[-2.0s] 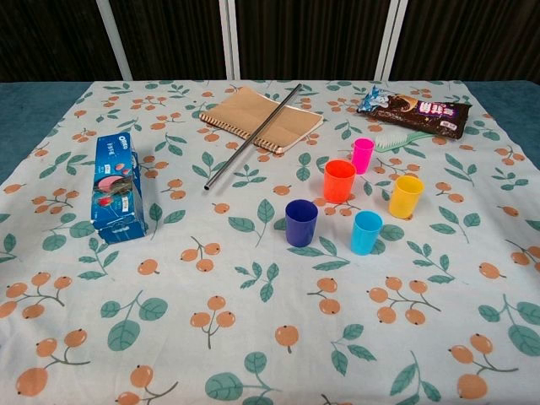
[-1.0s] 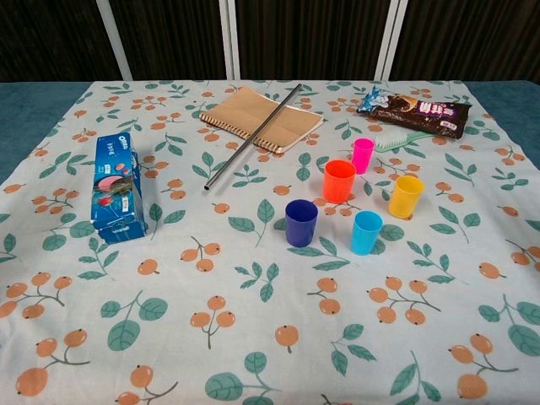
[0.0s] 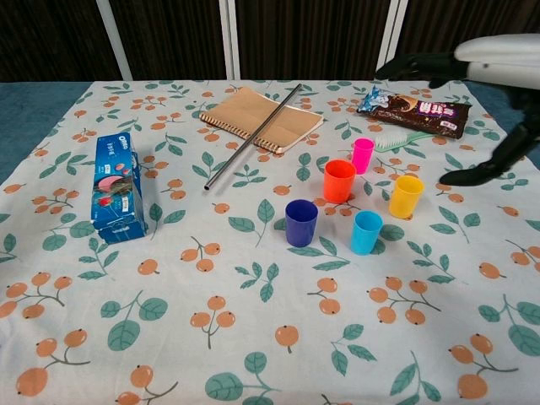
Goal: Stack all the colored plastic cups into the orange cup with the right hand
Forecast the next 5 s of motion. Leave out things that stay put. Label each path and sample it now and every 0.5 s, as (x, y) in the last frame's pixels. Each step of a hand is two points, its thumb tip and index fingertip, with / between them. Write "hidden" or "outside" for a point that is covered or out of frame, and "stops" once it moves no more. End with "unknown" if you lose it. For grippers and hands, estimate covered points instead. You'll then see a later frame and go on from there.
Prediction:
purple plastic cup: (301, 223) (301, 223) (301, 223) (301, 223) (301, 223) (301, 223) (302, 215) (307, 172) (348, 140) (344, 153) (340, 175)
right robot hand: (441, 180)/(377, 76) (331, 199)/(285, 131) (293, 209)/(265, 165) (297, 218)/(274, 183) (308, 225)/(285, 192) (312, 230)/(292, 201) (310, 221)/(295, 194) (314, 176)/(300, 150) (355, 142)/(343, 117) (351, 154)/(339, 131) (359, 171)/(329, 117)

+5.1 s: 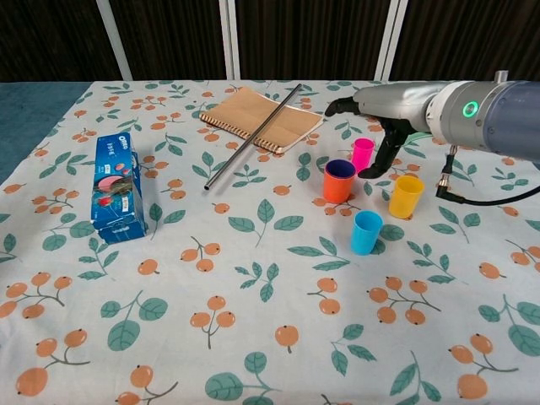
yellow plastic cup: (406, 197) (406, 197) (406, 197) (406, 197) (402, 196) (397, 172) (358, 131) (347, 144) (353, 156) (343, 178) (343, 178)
right robot hand: (360, 175)/(327, 114) (396, 176)/(364, 132) (414, 196)/(395, 168) (417, 198)/(402, 175) (411, 197)/(397, 175) (406, 173)/(391, 150) (365, 129)/(353, 107) (354, 143)/(342, 121) (359, 154)/(347, 133) (364, 173)/(329, 111) (370, 188)/(341, 149)

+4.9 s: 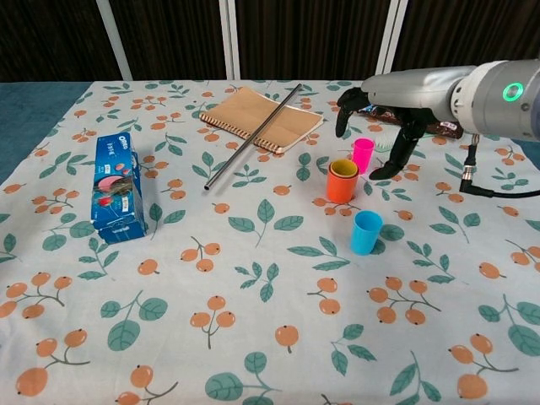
light blue plastic cup: (365, 233) (365, 233) (365, 233) (365, 233) (365, 233) (365, 233) (366, 233) (366, 230) (361, 193) (360, 158) (356, 147)
right robot hand: (371, 176)/(339, 135) (368, 219)/(346, 186) (375, 227)/(355, 197) (381, 230)/(361, 200) (381, 232)/(363, 204) (377, 234)/(359, 207) (375, 234)/(359, 209) (374, 232)/(360, 207) (370, 194)/(357, 169) (367, 156)/(356, 134) (362, 144)/(352, 123)

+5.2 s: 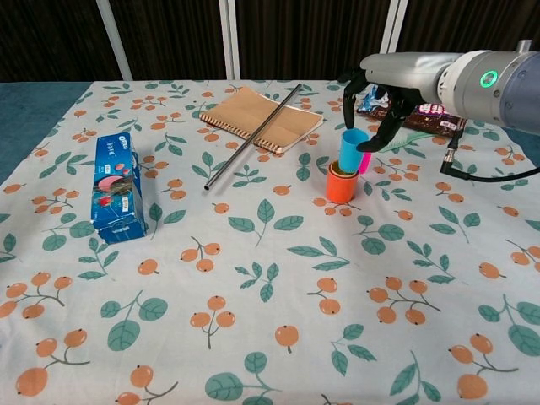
light blue plastic cup: (353, 150) (352, 165) (342, 175) stops
right robot hand: (359, 148)/(349, 127) (363, 161)/(348, 134) (369, 151)/(345, 113) (374, 147)/(357, 120) (370, 154)/(356, 131) (366, 155)/(355, 136) (362, 155)/(354, 139) (360, 155)/(354, 141) (361, 156)/(355, 142) (363, 159)/(357, 145) (363, 160)/(355, 147)

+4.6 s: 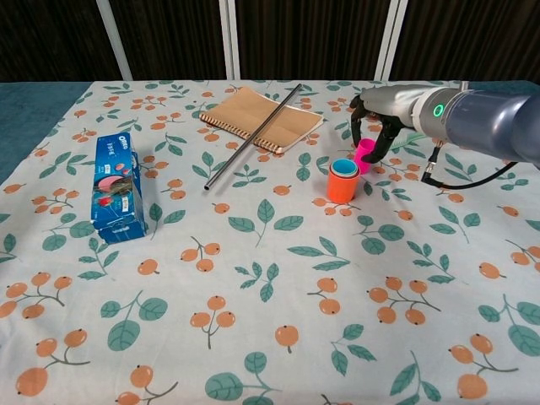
pink plastic cup: (364, 156) (363, 156) (363, 156) (363, 156) (357, 147) (343, 133) (340, 134) (348, 148) (350, 157) (343, 176) (343, 176)
right robot hand: (363, 159)/(357, 145) (363, 160)/(355, 147) (363, 161)/(356, 146) (364, 160)/(357, 145) (358, 151)/(351, 135) (346, 138)/(336, 121) (344, 139)/(332, 121) (353, 152)/(341, 135) (355, 163)/(343, 146) (366, 168)/(321, 104) (520, 115)/(494, 8)

